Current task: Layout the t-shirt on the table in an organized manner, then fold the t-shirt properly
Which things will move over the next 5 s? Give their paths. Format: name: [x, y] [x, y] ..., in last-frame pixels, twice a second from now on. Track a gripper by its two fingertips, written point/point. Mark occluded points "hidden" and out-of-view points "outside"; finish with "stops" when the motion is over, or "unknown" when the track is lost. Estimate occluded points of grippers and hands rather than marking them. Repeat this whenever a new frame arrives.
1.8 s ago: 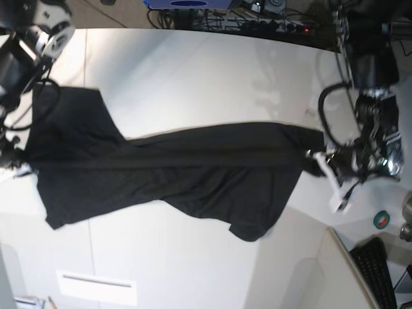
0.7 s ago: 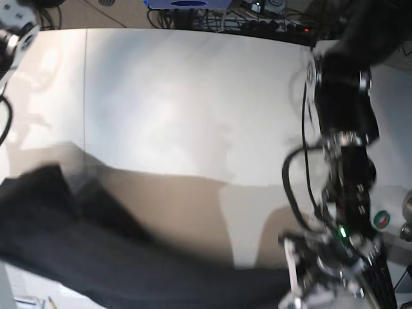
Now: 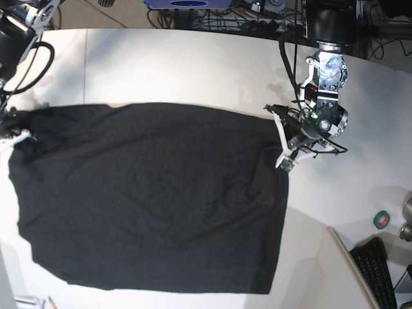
black t-shirt: [151, 198] [151, 200] [153, 198] [154, 198] [154, 198] [158, 191] [161, 184] stops
robot's left gripper: [287, 142]/[286, 141] [287, 142]/[286, 142] [316, 136]/[299, 129] [336, 99]/[309, 99] [300, 131]/[300, 131] [303, 103]/[303, 103] [318, 101]/[318, 101] [334, 90]/[310, 101] [304, 101]/[293, 105] [296, 99]/[296, 100] [299, 100]/[299, 100]
robot's right gripper: [16, 148]/[16, 148] [19, 180]/[19, 179] [12, 172]/outside [17, 142]/[4, 136] [29, 151]/[29, 151] [31, 121]/[31, 121] [21, 125]/[21, 125] [9, 122]/[9, 122] outside [24, 138]/[11, 129] [24, 114]/[23, 113]

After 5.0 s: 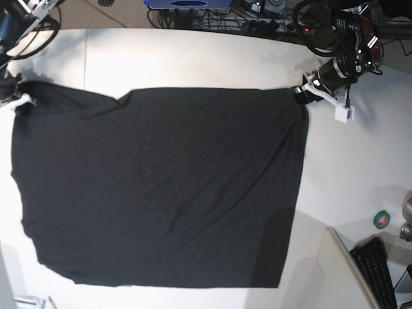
black t-shirt: [160, 183] [162, 169] [163, 161] [163, 183] [163, 190] [163, 195] [164, 197] stops
robot's left gripper: [299, 100]/[299, 100] [314, 90]/[313, 90] [319, 93]/[318, 93] [318, 135]/[317, 135] [309, 154]/[308, 154] [314, 169]/[313, 169] [301, 182]/[300, 182] [302, 186]/[302, 187] [303, 190]/[302, 191] [323, 189]/[299, 198] [353, 132]/[339, 154]
robot's right gripper: [24, 114]/[23, 113] [13, 100]/[11, 100] [8, 100]/[7, 100] [13, 142]/[12, 142] [14, 166]/[13, 165] [19, 179]/[18, 179] [23, 188]/[22, 188] [20, 195]/[19, 194] [19, 198]/[18, 198] [23, 195]/[11, 189] [1, 146]/outside

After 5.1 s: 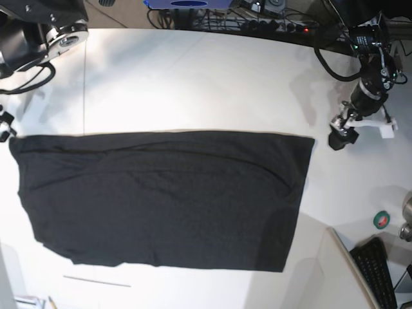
black t-shirt: [163, 198] [163, 198] [163, 198] [163, 198] [161, 205] [159, 206] [169, 159] [174, 139] [178, 122] [181, 117] [183, 114]
robot's left gripper: [347, 130]/[331, 150] [311, 144]/[294, 163] [298, 148]/[297, 148] [298, 148]/[297, 148] [307, 166]/[306, 166] [312, 176]/[311, 176] [326, 124]/[326, 124] [343, 91]/[342, 91] [345, 79]/[344, 79] [345, 76]/[344, 76] [377, 74]/[352, 87]
robot's right gripper: [2, 143]/outside [22, 142]/[14, 131] [21, 149]/[16, 136] [14, 147]/[13, 143] [1, 147]/[0, 145] outside [8, 114]/[7, 113] [9, 81]/[8, 80] [13, 65]/[12, 64] [15, 57]/[14, 57] [1, 79]/outside

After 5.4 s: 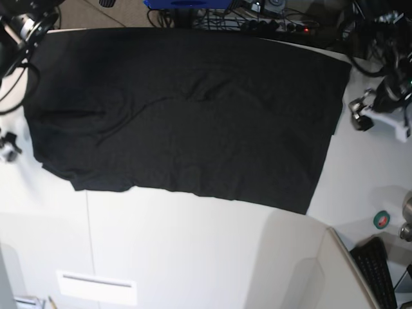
black t-shirt: [183, 114] [183, 114] [183, 114] [183, 114] [183, 114] [180, 115] [175, 117] [173, 108] stops
robot's left gripper: [380, 114]/[355, 127] [342, 159]/[315, 167] [339, 168]/[312, 177] [330, 209]/[301, 216] [309, 194]/[287, 198] [303, 198]/[301, 198] [315, 192]/[313, 192] [316, 151]/[315, 151] stops
robot's right gripper: [11, 161]/outside [34, 166]/[22, 161] [40, 161]/[29, 155] [37, 160]/[36, 160] [34, 162]/[34, 161] [26, 172]/[25, 172] [17, 170]/[17, 169] [24, 138]/[23, 138] [28, 147]/[14, 144] [39, 166]/[27, 158] [42, 167]/[30, 159]

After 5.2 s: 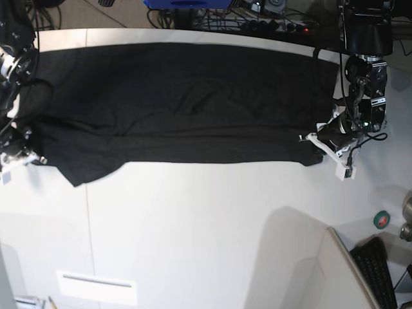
black t-shirt: [173, 106] [172, 107] [172, 107] [172, 107] [172, 107] [172, 107] [172, 110] [173, 120] [173, 127] [171, 123] [171, 111]
robot's left gripper: [314, 153]/[313, 153] [314, 149]/[313, 149] [315, 148]/[313, 149] [347, 162]/[324, 168] [332, 164]/[311, 168] [323, 164]/[307, 167] [305, 172]/[304, 172] [309, 216]/[308, 216] [301, 218]/[300, 218] [296, 206]/[295, 206] [314, 187]/[313, 187]
robot's right gripper: [36, 163]/[36, 163] [30, 171]/[29, 171] [32, 174]/[31, 174] [31, 174]/[31, 174] [31, 175]/[31, 174] [32, 174]/[31, 174] [32, 176]/[31, 176] [22, 208]/[22, 208] [30, 208]/[29, 208] [24, 189]/[24, 189] [19, 172]/[18, 172]

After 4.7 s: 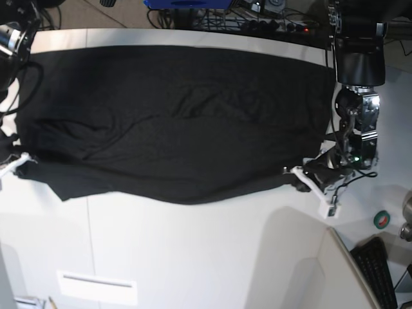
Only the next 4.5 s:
black t-shirt: [171, 121] [171, 107] [172, 103] [173, 100] [174, 98] stops
robot's left gripper: [299, 190]/[298, 190] [318, 174]/[317, 173] [324, 152]/[322, 151] [331, 148]/[330, 148] [335, 128]/[334, 128] [332, 127]/[331, 127] [362, 128]/[338, 125] [380, 118]/[380, 118] [377, 110]/[377, 111] [376, 112]/[376, 112]
robot's right gripper: [22, 179]/[21, 179] [11, 163]/[11, 163] [20, 131]/[20, 131] [10, 125]/[10, 125] [23, 102]/[22, 102] [27, 95]/[26, 95] [29, 93]/[16, 92] [36, 139]/[31, 138] [72, 159]/[52, 158] [67, 153]/[48, 151]

